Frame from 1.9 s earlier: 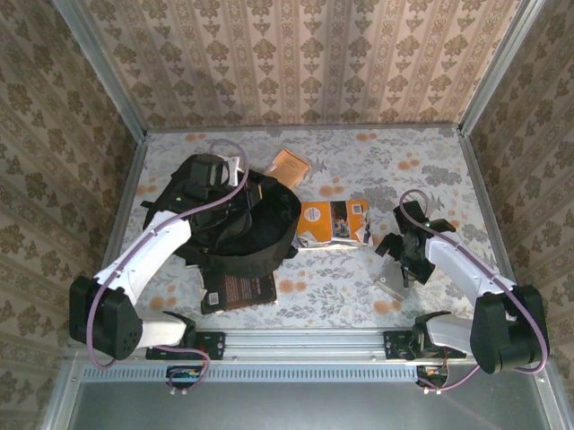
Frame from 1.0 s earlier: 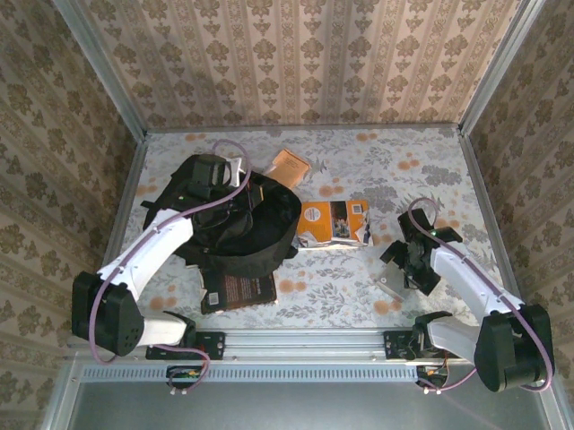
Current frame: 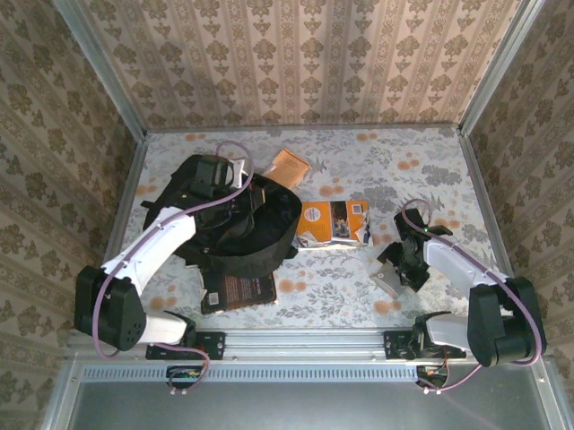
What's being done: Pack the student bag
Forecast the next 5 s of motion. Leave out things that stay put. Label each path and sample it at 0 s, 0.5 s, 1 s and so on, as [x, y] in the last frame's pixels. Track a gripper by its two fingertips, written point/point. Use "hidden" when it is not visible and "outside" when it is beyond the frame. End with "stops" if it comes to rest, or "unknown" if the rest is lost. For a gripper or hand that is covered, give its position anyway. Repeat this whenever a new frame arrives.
grey notebook with pen picture: [393, 276] [373, 245] [335, 235] [315, 227] [307, 223] [299, 218] [290, 205] [281, 195] [279, 193] [290, 197] [327, 213]
left gripper: [265, 192]/[263, 201] [285, 199]/[283, 205] [304, 200]/[301, 206] [308, 199]/[303, 207] [301, 197]/[295, 207] [294, 194]/[288, 207] [276, 187]/[265, 208] [264, 181]/[255, 207] [263, 180]/[255, 207] [266, 180]/[258, 207] [274, 187]/[269, 197]
right gripper: [381, 261]/[413, 290] [355, 238]/[361, 251] [323, 237]/[329, 244] [310, 234]/[316, 239] [310, 230]/[316, 235] [311, 226]/[315, 232] [310, 206]/[328, 225] [299, 192]/[312, 221] [292, 187]/[301, 218] [304, 194]/[312, 216] [342, 210]/[347, 219]

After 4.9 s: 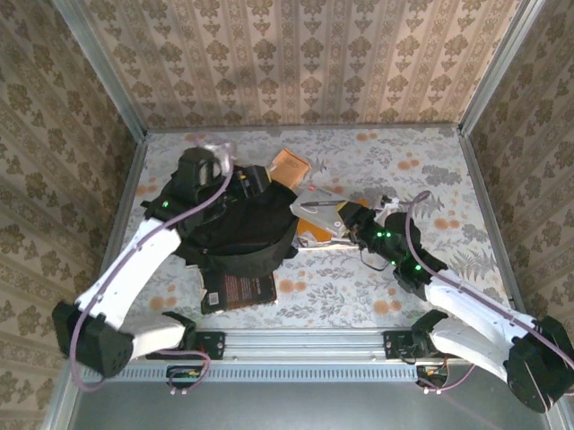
grey notebook with pen picture: [321, 211] [350, 222] [350, 227] [350, 229] [349, 230] [338, 228] [310, 223] [286, 218] [278, 216] [269, 214] [262, 217]
left gripper: [270, 174]/[265, 186] [289, 238]/[282, 237] [287, 244]/[280, 241] [283, 242]/[277, 238] [276, 237]/[271, 234] [267, 228]/[263, 227] [256, 214]/[252, 215] [247, 202]/[244, 205] [246, 197]/[243, 201] [245, 193]/[243, 198] [242, 186]/[239, 191]
right gripper: [337, 208]/[342, 218] [362, 219]/[366, 227] [362, 224]/[366, 232] [362, 227]/[366, 235] [361, 227]/[365, 235] [350, 224]/[353, 232] [322, 216]/[326, 224] [298, 209]/[302, 217] [288, 207]/[292, 215] [277, 205]/[281, 213] [272, 208]/[276, 216]

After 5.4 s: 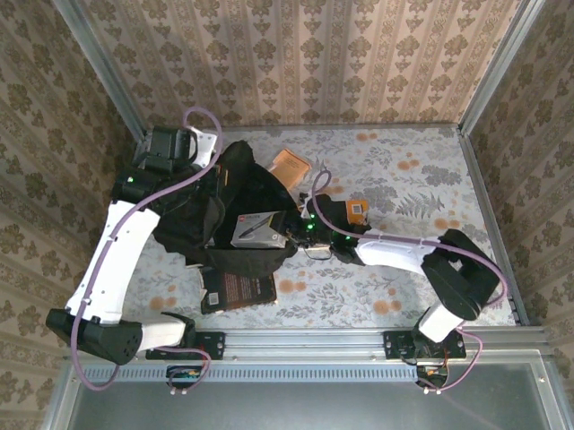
black backpack: [224, 211] [222, 209] [221, 206] [214, 202] [214, 205] [214, 206] [205, 197] stops
grey notebook with pen picture: [260, 230] [238, 208] [219, 207] [199, 199] [194, 196] [195, 196] [192, 186] hidden hidden hidden hidden
large orange textbook: [334, 225] [334, 225] [334, 225] [334, 225] [334, 225] [334, 225] [334, 225] [334, 225] [334, 226] [334, 233] [330, 248]
left gripper: [226, 176]/[224, 181] [231, 173]/[229, 178] [225, 164]/[223, 169] [194, 152]/[193, 157] [179, 155]/[178, 161] [178, 160]/[177, 165] [168, 147]/[167, 152] [208, 163]/[206, 171] [247, 185]/[244, 194] [284, 226]/[278, 233] [302, 246]/[292, 254]
right gripper: [268, 221]/[273, 228] [245, 198]/[249, 206] [227, 191]/[231, 200] [213, 185]/[217, 195] [248, 187]/[253, 196] [280, 197]/[285, 205] [291, 211]/[296, 218] [313, 196]/[318, 204] [332, 187]/[338, 196] [340, 201]/[346, 211] [338, 232]/[344, 242]

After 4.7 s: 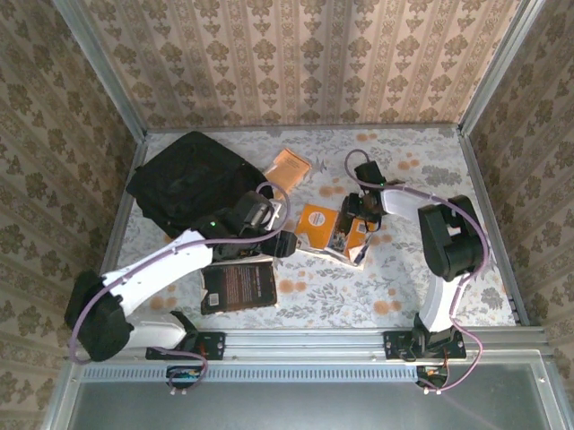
large orange textbook: [334, 236] [327, 256] [322, 259] [329, 260] [330, 261] [318, 261] [313, 261] [313, 261] [315, 247] [309, 222] [307, 217]
left gripper: [299, 243]/[292, 249] [305, 248]/[291, 258] [315, 243]/[291, 253] [325, 238]/[302, 249] [322, 238]/[300, 250] [320, 238]/[300, 249] [316, 239]/[299, 247] [313, 240]/[299, 245] [307, 220]/[290, 235] [289, 211]/[284, 217] [286, 206]/[282, 211]
right gripper: [343, 207]/[349, 218] [335, 248]/[341, 258] [333, 244]/[345, 254] [339, 239]/[355, 253] [337, 239]/[354, 253] [331, 242]/[346, 258] [327, 244]/[340, 260] [326, 245]/[339, 261] [332, 235]/[340, 245] [328, 211]/[335, 216] [327, 205]/[333, 210]

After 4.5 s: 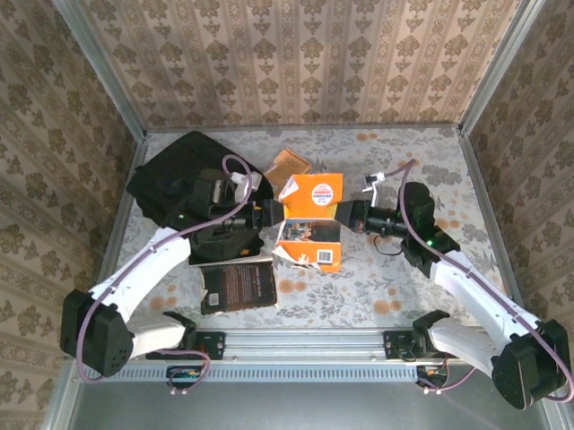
large orange textbook: [309, 222] [307, 217] [304, 212] [301, 208] [301, 207] [283, 189] [290, 187] [304, 191] [318, 195] [340, 205] [349, 212]
left gripper: [289, 211]/[284, 217] [286, 206]/[282, 211] [284, 200]/[280, 205] [282, 196]/[279, 200] [285, 198]/[280, 203] [266, 188]/[266, 197] [260, 184]/[256, 191] [259, 182]/[249, 187] [258, 180]/[242, 182] [257, 215]/[246, 213] [255, 232]/[247, 227]
right gripper: [328, 211]/[335, 216] [327, 205]/[333, 210] [325, 199]/[331, 204] [324, 195]/[330, 200] [324, 195]/[331, 202] [309, 205]/[319, 223] [312, 207]/[321, 226] [321, 208]/[329, 223] [330, 209]/[336, 219] [349, 216]/[354, 226] [357, 222]/[362, 231]

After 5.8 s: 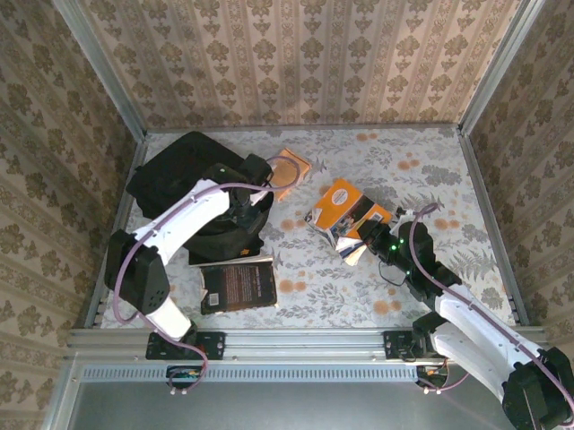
black backpack: [203, 195] [203, 195] [205, 198] [206, 202] [208, 205] [208, 205] [207, 204] [204, 202] [202, 200] [189, 193] [179, 177]
large orange textbook: [347, 218] [343, 217] [297, 210] [265, 211] [232, 211] [227, 212] [215, 210] [197, 207] [179, 204] [174, 195] [170, 184]
left gripper: [250, 229]/[243, 225] [247, 223]/[242, 220] [224, 211]/[221, 210] [214, 203]/[211, 204] [205, 195]/[201, 198] [203, 195]/[200, 197] [200, 189]/[197, 192] [196, 180]/[194, 183] [192, 170]/[190, 175] [162, 149]/[160, 153] [147, 131]/[146, 136]
right gripper: [356, 228]/[361, 236] [354, 226]/[359, 234] [316, 213]/[320, 222] [284, 209]/[288, 218] [252, 205]/[257, 213] [248, 204]/[253, 212] [235, 199]/[240, 208] [215, 191]/[220, 202] [195, 184]/[201, 195] [215, 169]/[222, 181] [254, 150]/[259, 161]

